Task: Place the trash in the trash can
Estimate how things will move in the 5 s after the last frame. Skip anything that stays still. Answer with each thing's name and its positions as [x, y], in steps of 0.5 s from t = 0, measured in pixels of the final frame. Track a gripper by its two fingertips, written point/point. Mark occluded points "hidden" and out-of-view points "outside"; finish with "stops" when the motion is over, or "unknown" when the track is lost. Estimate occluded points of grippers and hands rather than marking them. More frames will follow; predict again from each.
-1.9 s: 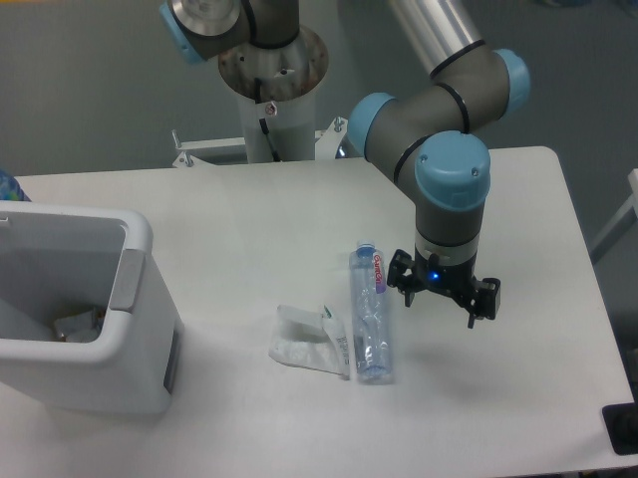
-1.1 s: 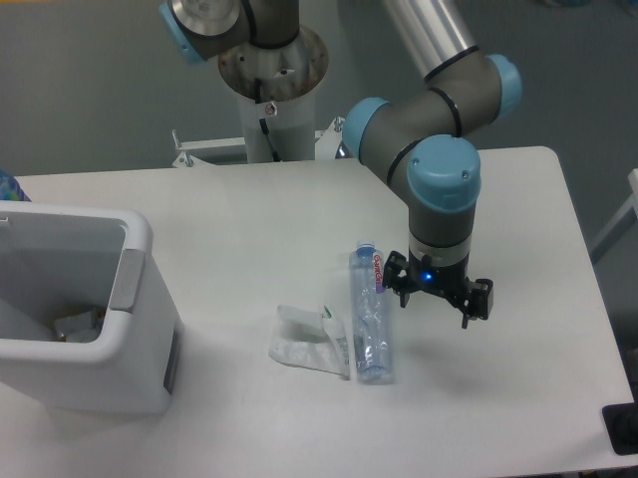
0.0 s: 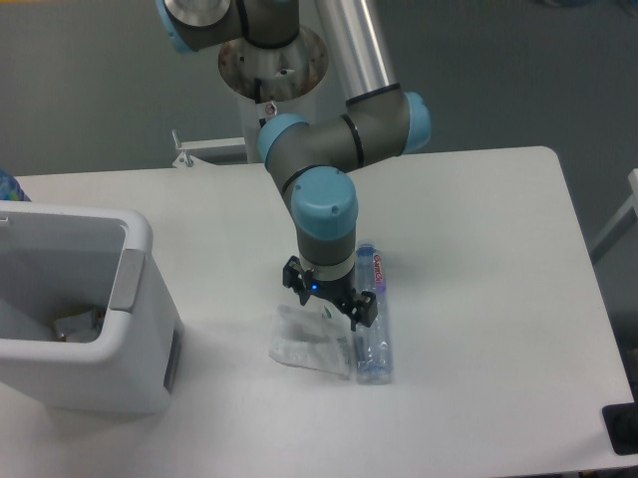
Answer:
white plastic wrapper: [311, 341] [311, 341] [305, 344] [303, 348] [306, 364] [311, 390] [314, 411] [296, 395] [268, 376] [128, 312] [64, 292]
gripper: [351, 325]/[304, 301] [338, 335]/[298, 304] [320, 339]/[287, 308] [300, 324]/[300, 324] [297, 335]/[297, 335] [303, 363]/[303, 363] [310, 388]/[310, 388] [315, 375]/[315, 375] [265, 343]/[265, 343] [126, 280]/[126, 280] [90, 267]/[29, 226]

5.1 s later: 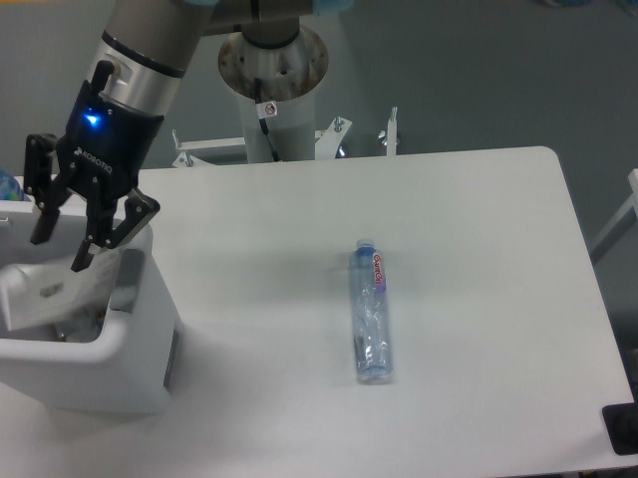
white plastic wrapper: [58, 291] [76, 307] [85, 315] stops
gripper: [95, 268]/[27, 222] [141, 285]/[70, 244] [358, 320]/[284, 300] [429, 341]/[360, 332] [434, 345]/[369, 339] [427, 333]/[365, 326] [419, 327]/[360, 320] [416, 324]/[357, 318] [413, 334]/[355, 328] [405, 350]/[350, 344] [401, 357]/[346, 351]

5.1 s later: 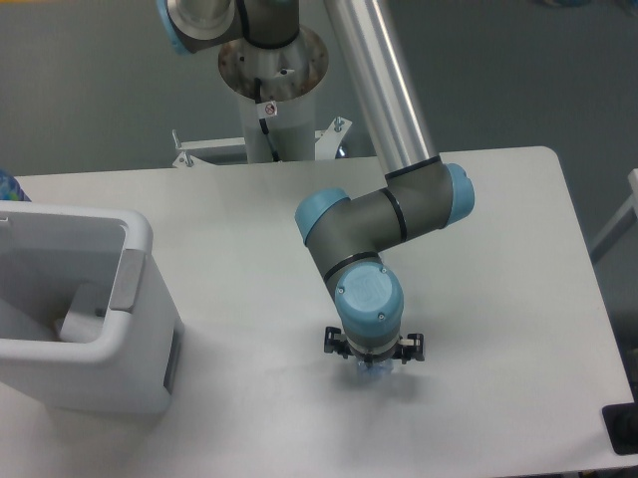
clear plastic bottle: [371, 313] [372, 313] [374, 313] [364, 320] [326, 331] [247, 326] [170, 314] [93, 299] [49, 295] [69, 312] [89, 329]
gripper: [403, 358]/[349, 352] [399, 362]/[354, 359] [386, 363]/[368, 362] [381, 374]/[362, 373] [345, 375]/[323, 372] [254, 363]/[227, 353] [136, 314]/[104, 297] outside [2, 327]/outside [58, 327]/outside [298, 345]/[213, 308]

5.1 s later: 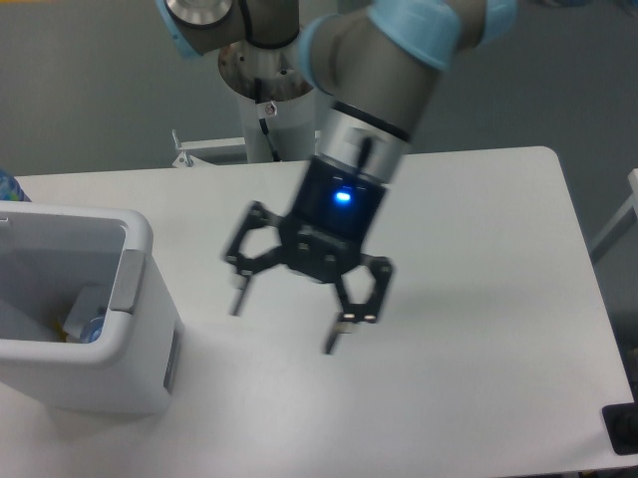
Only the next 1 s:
gripper: [319, 345]/[236, 311] [421, 338]/[350, 319] [470, 327]/[404, 315]

